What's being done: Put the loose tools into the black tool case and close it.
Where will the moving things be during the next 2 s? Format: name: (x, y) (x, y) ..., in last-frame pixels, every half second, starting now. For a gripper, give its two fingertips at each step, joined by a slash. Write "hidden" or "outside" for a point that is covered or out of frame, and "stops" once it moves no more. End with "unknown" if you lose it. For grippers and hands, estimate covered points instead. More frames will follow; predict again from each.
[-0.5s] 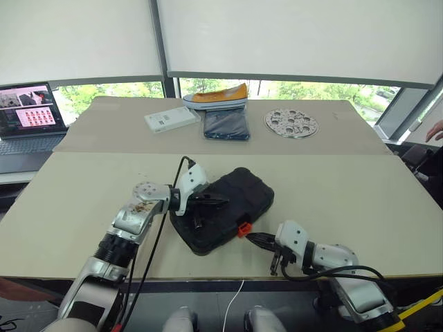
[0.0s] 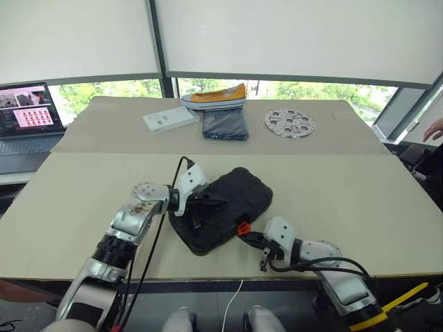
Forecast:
left gripper: (228, 200)/(227, 201) (226, 200)/(226, 201) (224, 201)/(224, 203) (221, 201)/(222, 206) (215, 201)/(217, 212)
right gripper: (238, 236)/(239, 234) (246, 216)/(246, 214) (247, 223)/(247, 221) (247, 231)/(249, 229) (257, 231)/(260, 226)

